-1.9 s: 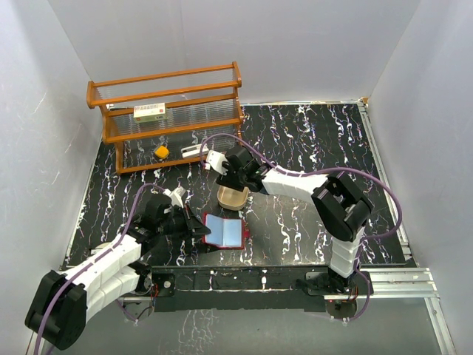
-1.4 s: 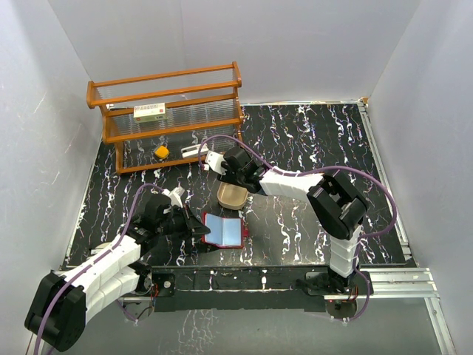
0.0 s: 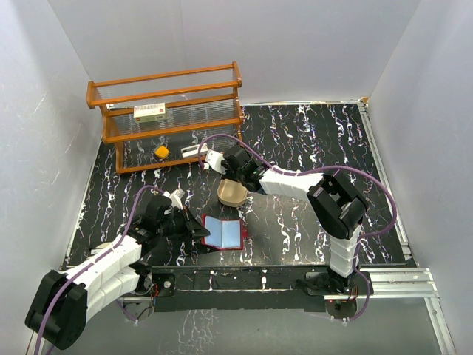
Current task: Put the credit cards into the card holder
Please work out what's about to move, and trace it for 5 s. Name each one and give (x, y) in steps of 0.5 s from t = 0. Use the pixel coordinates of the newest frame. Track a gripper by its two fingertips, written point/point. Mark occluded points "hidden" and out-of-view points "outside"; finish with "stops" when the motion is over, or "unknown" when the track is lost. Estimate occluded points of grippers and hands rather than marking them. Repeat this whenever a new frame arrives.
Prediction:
grey card with black stripe: hidden hidden hidden hidden hidden (234, 194) (235, 207) (236, 231) (237, 230) (233, 227) (230, 228)
robot's left gripper: (208, 233)/(209, 232) (208, 233)/(209, 232) (208, 233)/(209, 232) (208, 233)/(209, 233) (209, 231)/(210, 230) (207, 231)/(211, 228) (202, 233)/(208, 229) (198, 234)/(204, 231) (200, 234)/(200, 234) (203, 235)/(204, 235) (200, 238)/(205, 236)
robot's right gripper: (239, 170)/(240, 167) (239, 170)/(240, 168) (240, 164)/(241, 162) (238, 164)/(239, 163) (234, 165)/(235, 163) (236, 178)/(237, 177) (234, 214)/(235, 214) (239, 226)/(240, 226) (244, 226)/(246, 226) (235, 218)/(236, 218) (234, 225)/(235, 225)

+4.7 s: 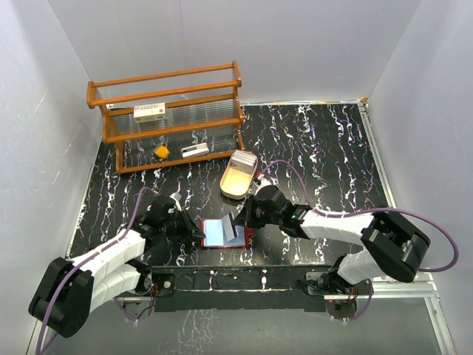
grey card with black stripe: (230, 226) (231, 230) (231, 231) (231, 231) (229, 230) (228, 230) (227, 230) (224, 231) (220, 232) stops
robot's right gripper: (233, 221)/(234, 222) (234, 225)/(235, 225) (235, 226)/(236, 227) (235, 227)/(236, 227) (234, 225)/(235, 226) (231, 225)/(236, 226) (229, 226)/(235, 226) (224, 227)/(230, 227) (221, 228)/(227, 228) (220, 229)/(228, 229) (223, 201)/(237, 196)

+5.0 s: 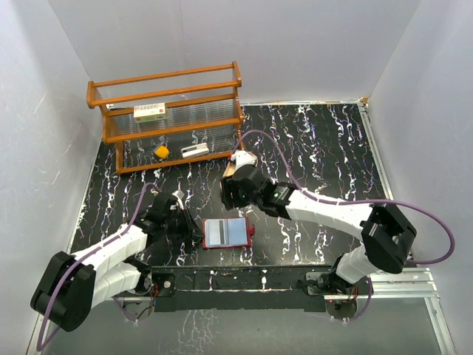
white printed credit card: hidden hidden hidden hidden hidden hidden hidden hidden hidden (236, 162) (223, 198)
robot's left gripper: (202, 235)/(204, 234) (194, 221)/(211, 214) (183, 208)/(203, 204) (180, 208)/(201, 204) (180, 208)/(201, 205) (180, 208)/(201, 205) (181, 208)/(201, 204) (181, 207)/(201, 204) (182, 209)/(203, 206) (188, 212)/(206, 205) (207, 201)/(217, 195)
robot's right gripper: (223, 198)/(237, 193) (237, 166)/(250, 158) (243, 165)/(253, 155) (244, 164)/(252, 154) (244, 165)/(252, 155) (245, 164)/(251, 156) (244, 161)/(249, 154) (245, 160)/(248, 156) (243, 160)/(244, 159) (238, 164)/(239, 163) (225, 199)/(226, 198)

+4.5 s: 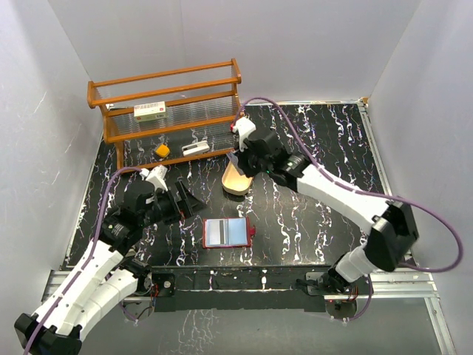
white printed credit card: (236, 162) (223, 200) (222, 201) (222, 207) (222, 211) (220, 215) (218, 218) (218, 225) (219, 229) stops
robot's left gripper: (188, 212)/(206, 205) (208, 200)/(217, 194) (214, 194)/(214, 194) (214, 196)/(215, 196) (217, 205)/(217, 205) (215, 207)/(216, 207) (212, 210)/(212, 209) (214, 218)/(214, 217) (214, 222)/(215, 222) (216, 224)/(217, 223) (217, 225)/(218, 225)
robot's right gripper: (238, 165)/(239, 164) (225, 200)/(226, 200) (226, 204)/(227, 204) (224, 210)/(225, 210) (224, 217)/(224, 217) (227, 217)/(232, 216) (240, 215)/(250, 215) (244, 223)/(251, 222) (242, 226)/(246, 225) stops

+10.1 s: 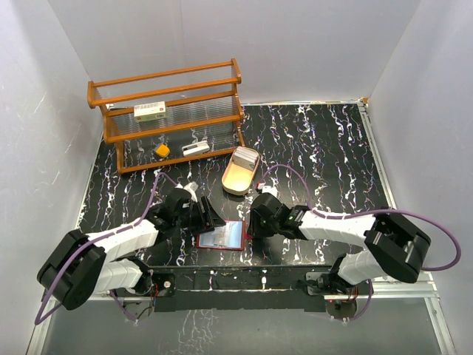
white printed credit card: (221, 234) (225, 234) (225, 234) (228, 234) stops
robot's left gripper: (214, 228)/(224, 223) (218, 230)/(227, 224) (210, 229)/(221, 223) (219, 231)/(229, 225) (223, 230)/(232, 223) (218, 229)/(229, 223) (206, 226)/(218, 219) (201, 227)/(210, 219) (200, 227)/(210, 219) (201, 229)/(210, 221) (197, 227)/(208, 218)
robot's right gripper: (248, 232)/(254, 232) (247, 232)/(250, 232) (247, 232)/(250, 232) (246, 231)/(249, 231) (245, 230)/(247, 230) (248, 227)/(255, 227) (239, 221)/(245, 221) (219, 226)/(223, 226) (219, 230)/(222, 230) stops

